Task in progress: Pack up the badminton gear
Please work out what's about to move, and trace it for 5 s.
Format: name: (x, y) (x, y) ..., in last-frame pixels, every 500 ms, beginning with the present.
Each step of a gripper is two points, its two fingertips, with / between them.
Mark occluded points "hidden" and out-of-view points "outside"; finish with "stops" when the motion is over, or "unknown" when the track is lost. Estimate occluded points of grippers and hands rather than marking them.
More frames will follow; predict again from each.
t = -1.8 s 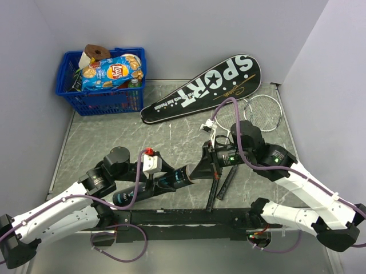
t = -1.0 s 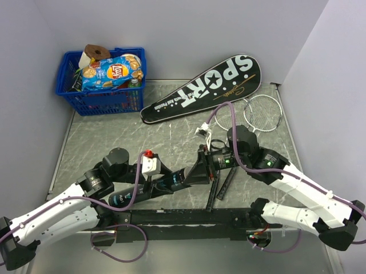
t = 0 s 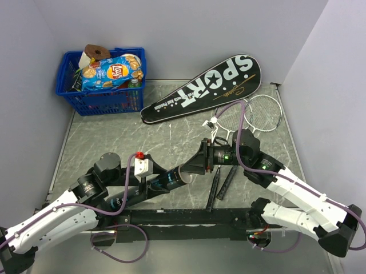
black shuttlecock tube: (145, 190) (145, 190) (145, 184) (135, 148) (104, 151) (97, 155) (92, 159) (94, 160) stops
robot's left gripper: (169, 174)/(170, 191) (168, 174)/(169, 191) (166, 168)/(170, 183) (146, 125)/(158, 135) (107, 125)/(120, 130) (85, 134)/(104, 137) (95, 102)/(117, 106) (155, 101)/(171, 111) (166, 109)/(179, 120) (175, 113)/(175, 113) (178, 113)/(178, 113)
robot's right gripper: (179, 168)/(181, 166) (182, 168)/(182, 168) (183, 170)/(183, 170) (210, 152)/(210, 152) (210, 161)/(210, 161) (204, 164)/(210, 163) (205, 160)/(213, 158) (213, 150)/(222, 151) (216, 152)/(225, 153) (216, 151)/(225, 153) (219, 149)/(227, 151)

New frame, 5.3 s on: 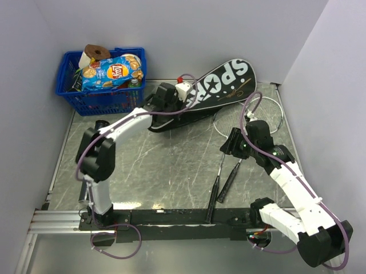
black SPORT racket bag: (207, 95) (187, 125) (187, 127) (187, 128) (187, 127) (189, 124) (192, 119) (192, 118) (191, 124) (190, 133) (189, 134)
white badminton racket one: (224, 158) (223, 158) (223, 158) (223, 158) (223, 155) (232, 157) (230, 171) (224, 181) (215, 177) (205, 154) (203, 148)
robot's left gripper: (182, 112)/(182, 112) (169, 140)/(169, 140) (171, 146)/(171, 146) (172, 142)/(172, 142) (172, 143)/(172, 143) (175, 141)/(175, 141) (180, 130)/(180, 130) (181, 130)/(181, 130) (183, 144)/(183, 144) (186, 159)/(186, 159) (187, 157)/(187, 157)
robot's right gripper: (221, 148)/(229, 151) (225, 150)/(235, 154) (222, 148)/(230, 152) (222, 151)/(226, 152) (226, 148)/(226, 148) (234, 148)/(234, 148) (230, 162)/(230, 162) (222, 172)/(222, 172) (215, 169)/(215, 169) (205, 142)/(205, 142) (200, 138)/(208, 140)

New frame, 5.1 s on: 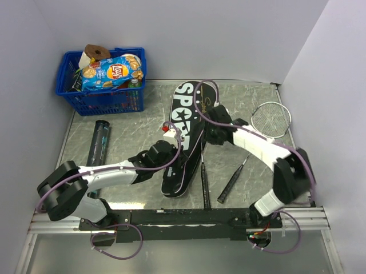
black SPORT racket bag: (189, 134) (190, 133) (191, 133) (191, 134) (191, 135) (191, 136) (190, 136) (190, 139) (189, 141) (189, 142) (190, 145)
robot's left gripper: (188, 158)/(188, 158) (189, 158)/(189, 158) (189, 158)/(189, 158) (188, 161)/(188, 161) (187, 162)/(187, 162) (187, 162)/(187, 162) (186, 164)/(186, 164) (187, 170)/(187, 170) (190, 170)/(190, 170) (191, 173)/(191, 173) (193, 176)/(193, 176)
robot's right gripper: (202, 141)/(211, 143) (203, 181)/(212, 181) (202, 188)/(205, 189) (198, 177)/(198, 177) (199, 176)/(205, 177) (199, 186)/(207, 188) (197, 188)/(201, 188) (194, 179)/(199, 180) (189, 179)/(194, 180) (191, 171)/(199, 173) (201, 180)/(203, 180)

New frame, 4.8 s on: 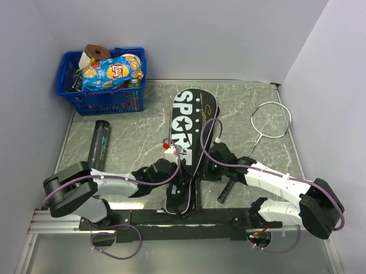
robot's left gripper: (193, 176)/(193, 176) (192, 176)/(192, 176) (192, 176)/(192, 176) (192, 176)/(192, 176) (187, 176)/(187, 176) (185, 174)/(185, 174) (180, 173)/(180, 173) (186, 172)/(186, 172) (183, 174)/(183, 174) (184, 173)/(184, 173) (182, 167)/(182, 167)
robot's right gripper: (198, 176)/(201, 177) (201, 183)/(204, 184) (199, 185)/(202, 186) (190, 186)/(193, 187) (184, 182)/(187, 184) (182, 177)/(184, 179) (175, 173)/(177, 175) (178, 170)/(180, 172) (178, 168)/(181, 170) (195, 159)/(204, 161) (238, 147)/(248, 154)

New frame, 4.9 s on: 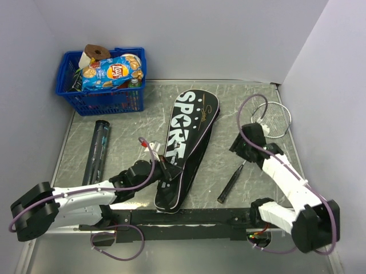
black SPORT racket bag: (188, 145) (187, 144) (186, 144) (186, 141) (186, 137) (187, 132) (186, 135) (185, 137) (187, 143) (183, 137) (183, 136)
white badminton racket two: (254, 149) (254, 149) (255, 149) (248, 157) (238, 168) (229, 179) (216, 174) (204, 169) (196, 152) (194, 145) (194, 145)
robot's left gripper: (182, 169)/(182, 169) (181, 167)/(181, 167) (179, 168)/(179, 168) (178, 167)/(178, 167) (180, 157)/(180, 157) (181, 142)/(181, 142) (181, 148)/(181, 148) (178, 156)/(178, 156) (181, 168)/(181, 168) (187, 173)/(187, 173) (187, 161)/(190, 161)
robot's right gripper: (232, 148)/(242, 154) (245, 151)/(254, 157) (250, 155)/(252, 156) (252, 150)/(252, 150) (232, 165)/(232, 165) (228, 187)/(228, 187) (215, 186)/(215, 186) (203, 171)/(203, 171) (198, 152)/(198, 152) (193, 142)/(201, 144) (200, 154)/(209, 156)

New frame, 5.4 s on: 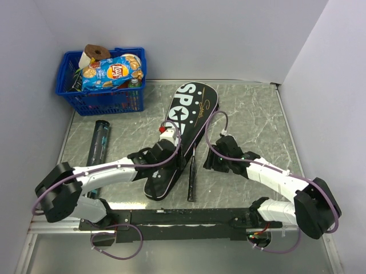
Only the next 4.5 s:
black SPORT racket bag: (183, 136) (183, 136) (183, 136) (182, 136) (182, 136) (185, 138) (187, 140) (184, 141) (176, 143) (176, 143)
white badminton racket two: (194, 145) (194, 145) (194, 145) (194, 145) (194, 145) (198, 146) (199, 148) (191, 148) (182, 148) (183, 148)
robot's left gripper: (173, 160)/(185, 162) (171, 168)/(182, 171) (175, 170)/(175, 170) (167, 169)/(178, 174) (165, 171)/(170, 173) (172, 172)/(172, 172) (180, 176)/(180, 176) (182, 179)/(182, 180) (178, 180)/(178, 180) (179, 180)/(179, 180)
robot's right gripper: (204, 166)/(214, 168) (204, 172)/(214, 174) (202, 174)/(211, 176) (200, 175)/(209, 176) (201, 177)/(209, 179) (199, 177)/(207, 179) (199, 184)/(202, 185) (188, 183)/(191, 184) (176, 182)/(182, 184) (186, 177)/(191, 178)

